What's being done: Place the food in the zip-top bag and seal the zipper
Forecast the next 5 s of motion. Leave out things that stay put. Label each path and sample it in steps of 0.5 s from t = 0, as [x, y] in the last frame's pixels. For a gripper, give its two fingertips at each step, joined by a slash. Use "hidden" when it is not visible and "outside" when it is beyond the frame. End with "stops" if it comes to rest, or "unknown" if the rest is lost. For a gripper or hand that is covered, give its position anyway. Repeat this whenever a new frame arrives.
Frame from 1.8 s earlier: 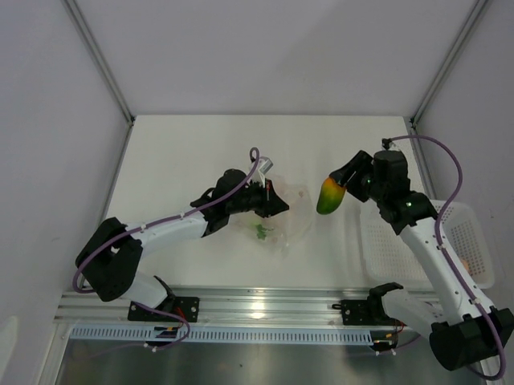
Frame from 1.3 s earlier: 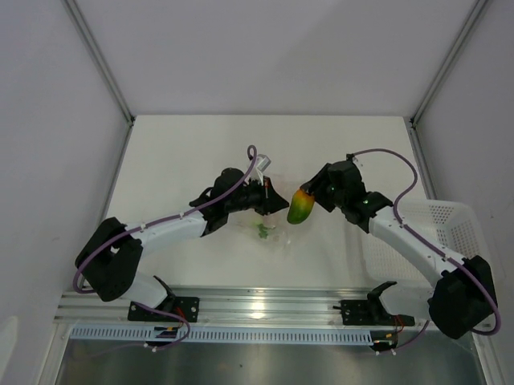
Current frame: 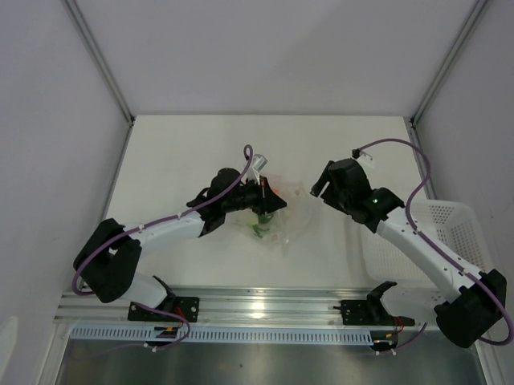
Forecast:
dark purple round fruit: hidden hidden [426, 253] [426, 253] [426, 253] [426, 253] [426, 252] [426, 250] [425, 242] [401, 225] [358, 199]
robot's left gripper: [286, 203]/[286, 203] [286, 203]/[286, 203] [286, 203]/[286, 203] [285, 202]/[285, 202] [284, 203]/[284, 203] [284, 202]/[284, 202] [284, 202]/[284, 202] [284, 203]/[284, 203] [283, 208]/[283, 208] [279, 212]/[279, 212] [279, 211]/[279, 211]
robot's right gripper: [314, 188]/[334, 199] [350, 193]/[372, 203] [388, 198]/[416, 217] [422, 223]/[440, 250] [425, 235]/[436, 264] [429, 236]/[438, 264] [426, 237]/[434, 264] [426, 242]/[434, 264] [424, 240]/[431, 257] [410, 219]/[419, 237] [356, 192]/[370, 204]

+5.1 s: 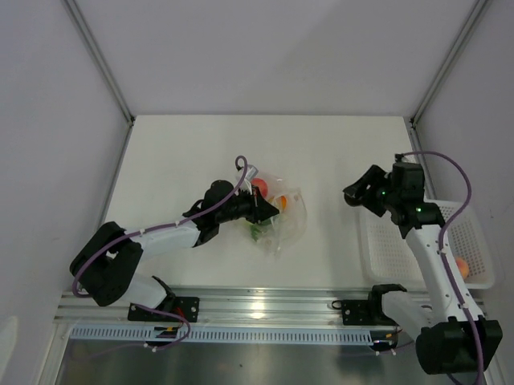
dark purple round fruit: [353, 197] [298, 205] [286, 208] [284, 211] [281, 215] [279, 219] stops
robot's right gripper: [345, 191]/[359, 201] [286, 206]/[302, 206] [279, 208]/[294, 207] [276, 212]/[292, 212] [276, 211]/[302, 209] [300, 203]/[329, 203] [368, 182]/[394, 201] [430, 212]/[444, 240] [447, 237]/[455, 266] [447, 246]/[453, 274] [452, 245]/[459, 273]

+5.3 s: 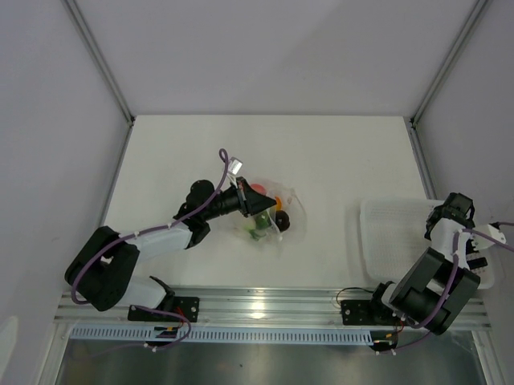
orange peach: hidden hidden hidden hidden hidden [319, 196] [295, 200] [288, 203] [288, 205] [285, 206] [280, 211]
pale vegetable with green leaves: [254, 231] [253, 230] [252, 229] [252, 229] [250, 228] [249, 227] [247, 227] stops
robot's right gripper: [452, 248]/[459, 274] [451, 256]/[457, 279] [453, 261]/[457, 280] [448, 245]/[455, 264] [418, 211]/[432, 230] [332, 195]/[353, 198] [282, 206]/[302, 201] [280, 203]/[301, 197] [279, 208]/[299, 201] [277, 209]/[297, 202] [267, 219]/[287, 212]

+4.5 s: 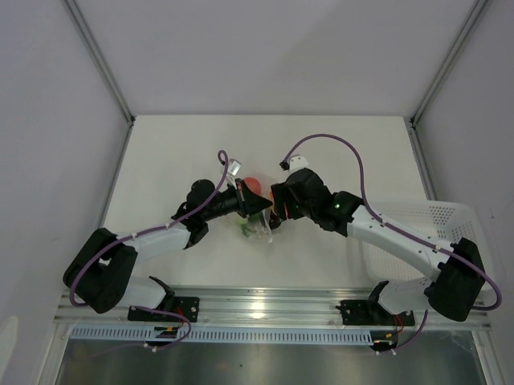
clear zip-top bag: [263, 209] [262, 207] [262, 208] [264, 211] [268, 215] [270, 220] [271, 224] [271, 227] [273, 232] [275, 238] [269, 236]
green and orange mango: [262, 208] [261, 207] [261, 208] [266, 209] [272, 213] [275, 219] [276, 224] [275, 227] [278, 230] [280, 232] [271, 231]
dark purple round fruit: [273, 219] [272, 219] [272, 219] [271, 222] [272, 227] [275, 233] [275, 238] [275, 241] hidden hidden hidden
orange peach: [284, 206] [279, 211] [279, 220] [282, 228] [285, 232] [288, 238] [289, 243] [289, 245] [281, 249] [272, 254] [263, 254]
red tomato: [251, 187] [254, 186] [255, 186] [259, 190] [263, 195] [266, 200] [268, 204] [267, 207] [275, 213] [280, 217] [270, 216]
pale vegetable with green leaves: [246, 226] [245, 225] [244, 225] [246, 226] [249, 230] [249, 236] [250, 241] [249, 244] [255, 256] [262, 267] [256, 268]
robot's left gripper: [272, 202]/[272, 202] [272, 201]/[272, 201] [271, 199]/[271, 199] [272, 204]/[272, 204] [278, 202]/[278, 202] [278, 211]/[278, 211] [277, 215]/[277, 215] [275, 217]/[275, 217] [270, 220]/[270, 220] [265, 236]/[265, 236] [255, 230]/[255, 230]
robot's right gripper: [276, 209]/[296, 202] [266, 219]/[285, 212] [266, 213]/[293, 206] [273, 216]/[301, 210] [279, 237]/[307, 233] [308, 226]/[322, 225] [300, 231]/[309, 229] [299, 233]/[300, 233] [298, 222]/[298, 222] [288, 221]/[288, 221] [287, 210]/[287, 210]

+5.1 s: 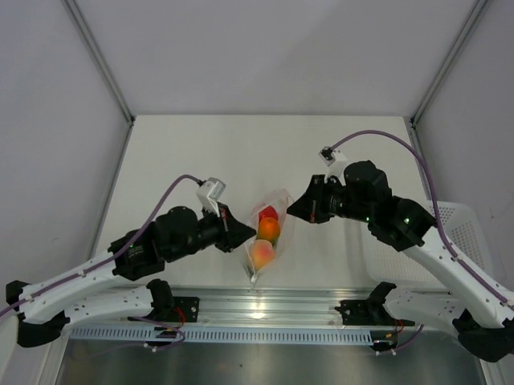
green and orange mango: [269, 231] [268, 232] [285, 227] [283, 227] [280, 228] [275, 232] [270, 238] [273, 238] [275, 237] [274, 235] [276, 229]
dark purple round fruit: hidden hidden [289, 245] [288, 246] [286, 248] [275, 255] [266, 261] [269, 261] [271, 260] [271, 258] [278, 254]
orange peach: [262, 253] [263, 255] [274, 254] [276, 256] [278, 256] [282, 245] [280, 245] [283, 246] [285, 245] [283, 243] [272, 237]
red tomato: [268, 216] [263, 221] [277, 218] [277, 218] [275, 219] [265, 221] [257, 228] [261, 227] [264, 224] [262, 223] [261, 234]
pale vegetable with green leaves: [254, 267] [253, 270] [278, 266] [279, 265] [277, 265] [262, 265] [250, 267] [253, 265] [256, 264] [256, 262] [271, 267]
robot's left gripper: [256, 231]/[256, 231] [261, 229]/[261, 229] [254, 239]/[254, 239] [250, 224]/[250, 224] [262, 236]/[262, 236] [257, 224]/[257, 224] [264, 221]/[264, 221] [270, 221]/[270, 221] [272, 221]/[272, 221] [271, 221]/[271, 221] [255, 221]/[269, 221]
robot's right gripper: [287, 209]/[287, 209] [285, 202]/[285, 202] [273, 207]/[273, 207] [272, 196]/[272, 196] [250, 216]/[256, 215] [269, 200]/[295, 188] [285, 238]/[311, 226] [289, 266]/[303, 260] [279, 264]/[294, 260] [284, 257]/[287, 257] [289, 244]/[291, 244]

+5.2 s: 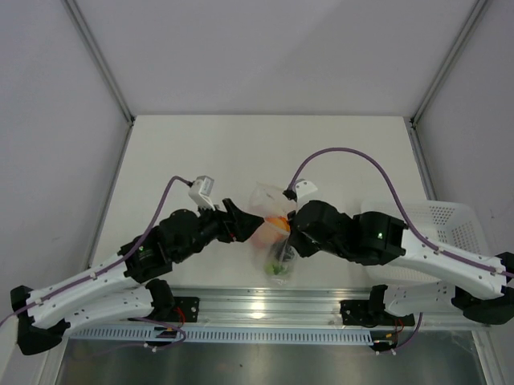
clear zip-top bag: [274, 236] [283, 257] [285, 288] [290, 294] [288, 294] [294, 296] [295, 286] [281, 261] [272, 257] [271, 258] [269, 263]
green and orange mango: [277, 227] [289, 247] [284, 273] [288, 277] [287, 280] [290, 283] [288, 278] [274, 257] [264, 255] [264, 257] [263, 262]
dark purple round fruit: [282, 252] [297, 270] [299, 292] [304, 296] [304, 298] [310, 294] [310, 279] [293, 247] [280, 249] [278, 250] [276, 256]
orange peach: [267, 235] [275, 260] [270, 289] [273, 294] [273, 297] [278, 294] [279, 286] [268, 270] [260, 272] [258, 272] [256, 277]
red tomato: [261, 240] [269, 257] hidden hidden hidden hidden hidden hidden hidden hidden hidden
pale vegetable with green leaves: [277, 269] [295, 290] [301, 315] [307, 319] [309, 322] [316, 317] [319, 297] [307, 266] [298, 263] [296, 264] [296, 268]
robot's left gripper: [243, 217]/[263, 218] [248, 209]/[259, 237] [288, 238]/[280, 274] [303, 253]/[289, 285] [309, 255]/[297, 284] [299, 262]/[296, 278] [293, 266]/[293, 266] [273, 243]/[273, 243] [264, 243]/[264, 243] [263, 245]/[263, 245] [261, 245]/[265, 253]
robot's right gripper: [290, 240]/[292, 239] [297, 255]/[298, 254] [298, 277]/[299, 276] [300, 279]/[300, 278] [306, 283]/[307, 282] [308, 277]/[308, 275] [305, 266]/[306, 265] [291, 253]/[314, 229] [290, 245]/[302, 227] [278, 243]/[284, 230] [277, 237]/[277, 237]

